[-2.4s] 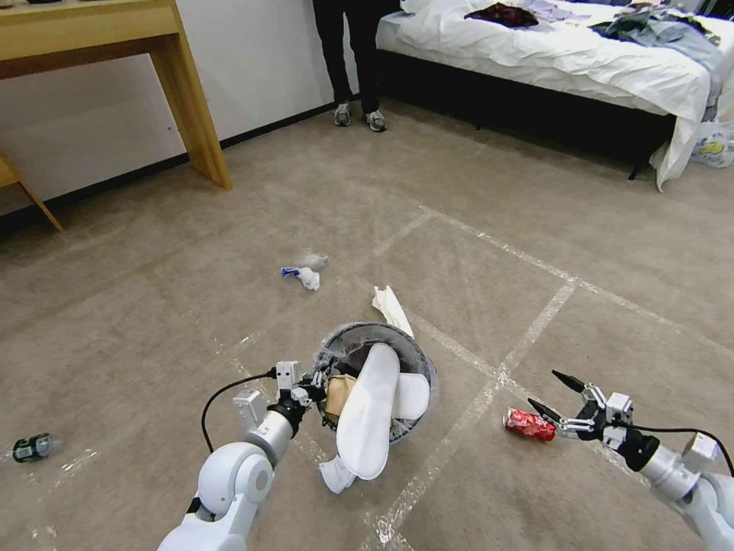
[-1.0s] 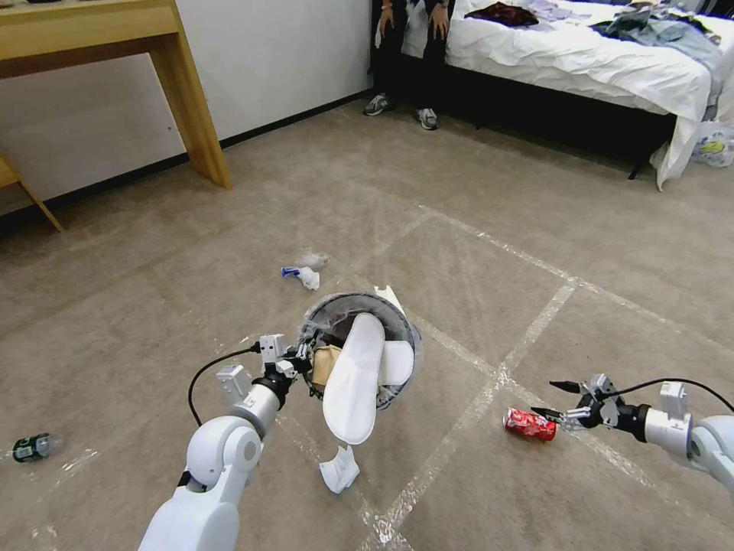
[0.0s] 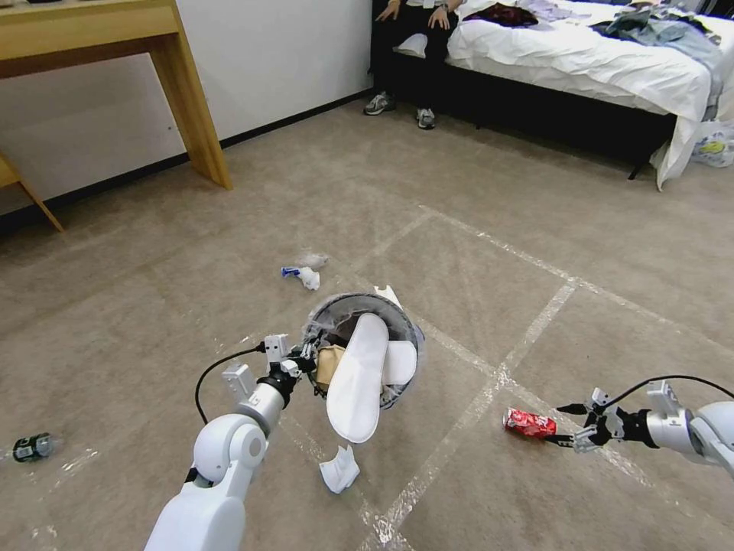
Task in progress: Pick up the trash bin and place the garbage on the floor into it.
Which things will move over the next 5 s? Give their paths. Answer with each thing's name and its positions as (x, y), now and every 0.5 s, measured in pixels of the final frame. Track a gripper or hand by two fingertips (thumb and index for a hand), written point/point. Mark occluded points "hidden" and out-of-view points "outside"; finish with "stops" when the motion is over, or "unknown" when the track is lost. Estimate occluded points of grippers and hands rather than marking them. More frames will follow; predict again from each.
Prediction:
hand on the left: (396, 18)/(383, 21) (421, 17)/(416, 30) stops
hand on the right: (430, 20)/(431, 28) (429, 18)/(430, 26) (421, 11)/(424, 21) (406, 18)/(410, 31) stops
robot's right gripper: (562, 410)/(548, 437) (544, 409)/(530, 435) (512, 394)/(499, 419) (512, 404)/(499, 429) (521, 413)/(509, 438) (528, 419)/(515, 443) (530, 419)/(516, 442) (533, 412)/(516, 433) (538, 412)/(520, 432) (537, 418)/(516, 436) (536, 418)/(513, 435)

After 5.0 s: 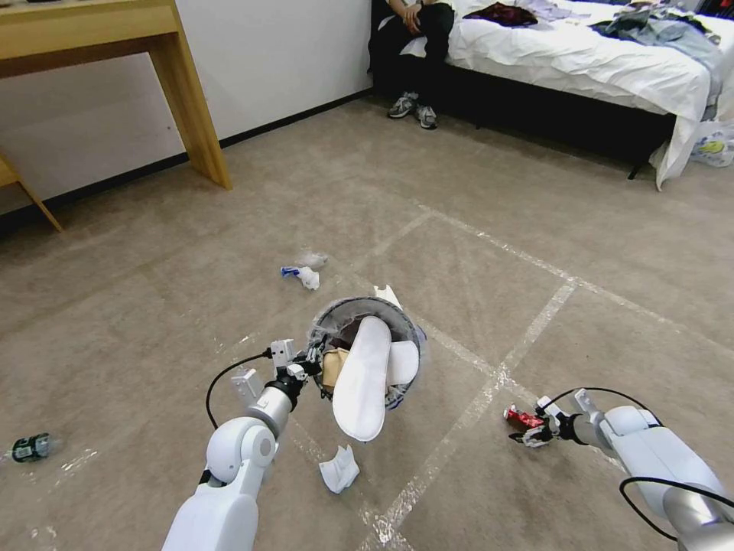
trash bin with plastic liner: (367, 356) (368, 356) (369, 357) (372, 359) (374, 372) (373, 382) (374, 388) (379, 394) (389, 396) (400, 394) (406, 400)
red soda can: (529, 422) (531, 424) (533, 426) (532, 422) (521, 401) (512, 366) (499, 342) (474, 323) (436, 332) (405, 360) (400, 366)
white slipper: (362, 379) (363, 379) (363, 380) (366, 382) (366, 395) (365, 404) (366, 410) (370, 415) (378, 419) (389, 421) (394, 421)
robot's left gripper: (324, 338)/(325, 338) (325, 339)/(326, 338) (325, 338)/(326, 338) (328, 340)/(329, 340) (332, 350)/(332, 350) (330, 359)/(331, 359) (333, 366)/(333, 366) (337, 371)/(337, 371) (345, 367)/(346, 367) (358, 363)/(358, 363) (361, 366)/(362, 366)
robot's right gripper: (536, 418)/(513, 435) (532, 419)/(516, 430) (530, 419)/(521, 425) (531, 415)/(522, 420) (519, 398)/(509, 403) (504, 353)/(494, 358) (497, 333)/(487, 340) (462, 310)/(452, 321) (430, 321)/(421, 333) (397, 355)/(389, 368) (394, 361)/(385, 374)

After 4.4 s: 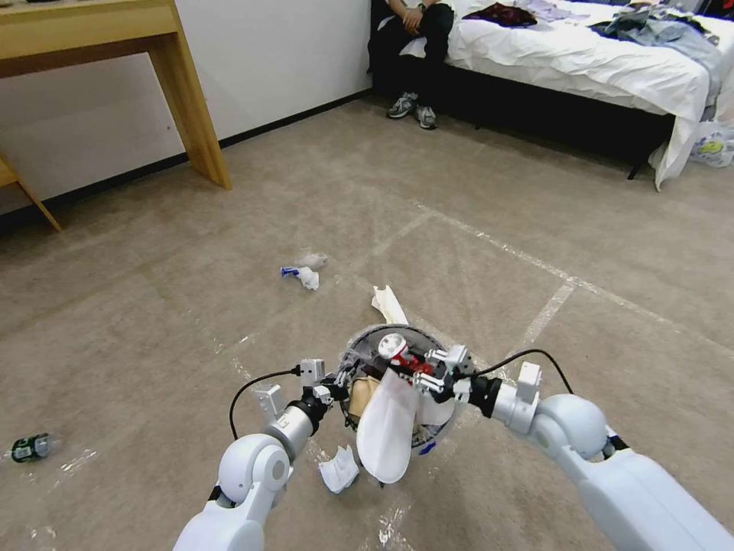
trash bin with plastic liner: (399, 393) (405, 399) (408, 404) (405, 405) (398, 405) (385, 401) (372, 399) (345, 403) (319, 402) (299, 402) (275, 411)
red soda can: (406, 358) (400, 366) (400, 366) (400, 373) (395, 376) (381, 373) (367, 371) (342, 375) (315, 375) (296, 375) (274, 384)
white slipper: (388, 421) (393, 420) (398, 422) (401, 420) (397, 416) (383, 413) (369, 411) (345, 416) (320, 414) (302, 414) (279, 424)
robot's left gripper: (357, 362)/(357, 362) (360, 366)/(361, 366) (364, 369)/(365, 369) (363, 372)/(363, 372) (359, 370)/(360, 370) (341, 366)/(342, 366) (327, 366)/(327, 366) (307, 371)/(308, 371) (280, 373)/(281, 373) (250, 375)/(251, 375) (227, 385)/(228, 385)
robot's right gripper: (399, 352)/(391, 365) (394, 360)/(385, 373) (398, 356)/(385, 377) (407, 346)/(384, 384) (410, 337)/(387, 378) (425, 316)/(400, 357) (443, 310)/(416, 347) (439, 313)/(413, 348) (434, 318)/(408, 354) (430, 324)/(403, 359) (419, 331)/(393, 367)

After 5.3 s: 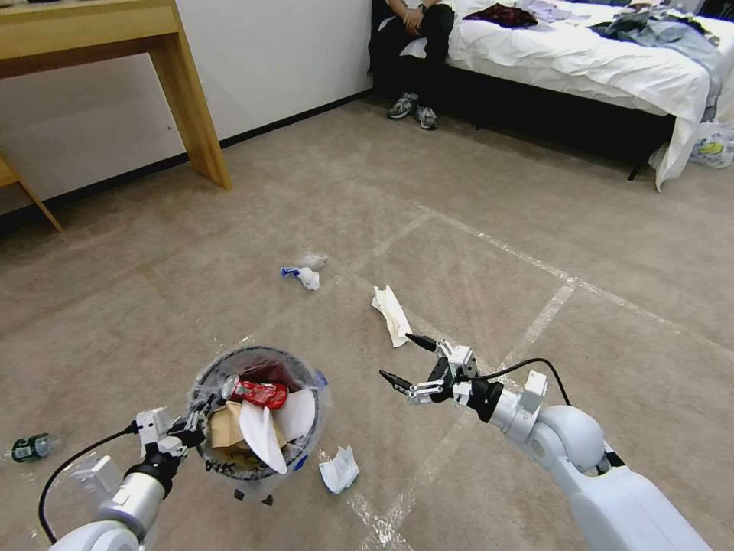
trash bin with plastic liner: (257, 420) (258, 419) (260, 418) (260, 417) (258, 415) (253, 411) (245, 408) (247, 413) (250, 414) stops
red soda can: (256, 393) (257, 392) (258, 392) (258, 391) (256, 388) (250, 385) (242, 382) (244, 389) (246, 389) stops
light blue face mask: (339, 470) (347, 469) (354, 469) (359, 468) (362, 468) stops
white slipper: (262, 435) (263, 434) (265, 432) (265, 430) (263, 428) (258, 423) (250, 418) (251, 424) (254, 424) stops
hand on the left: (419, 21)/(416, 32) (436, 22)/(434, 33) (453, 22)/(451, 34) (467, 23)/(464, 35) (475, 24)/(472, 35) stops
hand on the right: (404, 21)/(407, 30) (421, 21)/(424, 30) (438, 22)/(442, 31) (452, 22)/(455, 31) (460, 23)/(463, 32) stops
robot's left gripper: (210, 396)/(211, 396) (209, 399)/(210, 399) (216, 396)/(216, 396) (214, 393)/(215, 393) (212, 392)/(212, 392) (201, 393)/(201, 393) (198, 386)/(198, 386) (200, 395)/(201, 395) (204, 396)/(205, 396) stops
robot's right gripper: (410, 336)/(384, 372) (401, 341)/(376, 378) (402, 345)/(377, 382) (402, 372)/(378, 410) (410, 396)/(387, 433) (406, 406)/(384, 442) (395, 413)/(376, 448) (380, 431)/(363, 465) (370, 444)/(351, 472) (369, 448)/(348, 471) (381, 448)/(361, 471)

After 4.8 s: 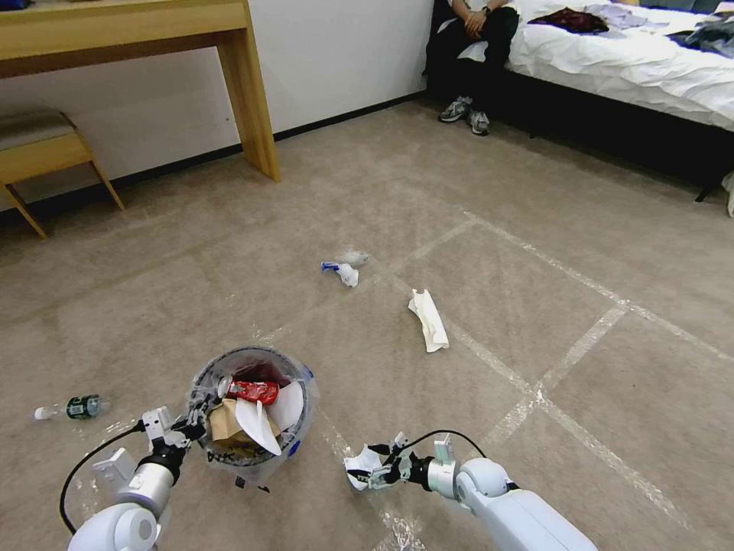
trash bin with plastic liner: (252, 414) (255, 416) (256, 416) (257, 417) (261, 416) (270, 415) (291, 417) (311, 419) (325, 420) (338, 421) (350, 421)
red soda can: (249, 390) (251, 391) (252, 392) (253, 393) (257, 391) (266, 390) (286, 391) (307, 392) (321, 394) (334, 395) (346, 394)
light blue face mask: (364, 467) (369, 464) (373, 462) (369, 462) (370, 460) (376, 452) (392, 422) (407, 393) (396, 389) (378, 392) (364, 400)
white slipper: (257, 425) (259, 426) (260, 427) (261, 427) (266, 426) (273, 425) (292, 428) (311, 430) (325, 432) (337, 434) (348, 435)
robot's left gripper: (206, 396)/(207, 396) (210, 397)/(210, 397) (211, 397)/(211, 397) (212, 398)/(212, 398) (211, 396)/(212, 396) (224, 393)/(225, 393) (251, 388)/(252, 387) (267, 385)/(267, 385) (293, 390)/(293, 390) (303, 389)/(303, 389) (309, 387)/(310, 387)
robot's right gripper: (373, 446)/(353, 469) (385, 451)/(364, 472) (385, 455)/(364, 476) (380, 456)/(367, 468) (376, 460)/(375, 461) (380, 453)/(380, 453) (408, 432)/(408, 432) (420, 399)/(420, 399) (401, 368)/(401, 368) (384, 381)/(384, 381) (372, 403)/(372, 403)

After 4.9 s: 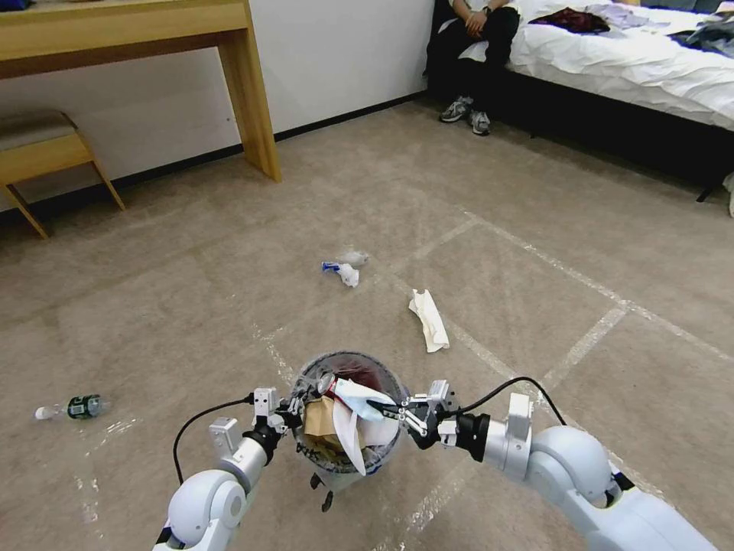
white slipper: (347, 434) (352, 440) (358, 444) (360, 444) (361, 443) (358, 440) (356, 437) (352, 433) stops
robot's left gripper: (308, 386)/(308, 386) (314, 389)/(314, 389) (319, 392)/(320, 392) (320, 391)/(321, 391) (321, 392)/(322, 392) (320, 391)/(320, 391) (317, 388)/(317, 388) (314, 386)/(315, 386) (309, 385)/(310, 384) stops
robot's right gripper: (372, 402)/(372, 402) (370, 404)/(369, 404) (363, 406)/(363, 406) (369, 400)/(360, 415) (380, 392)/(358, 425) (382, 389)/(359, 427) (386, 387)/(363, 428) (389, 385)/(367, 429) (418, 358)/(392, 398) (454, 353)/(425, 387) (461, 350)/(431, 382)

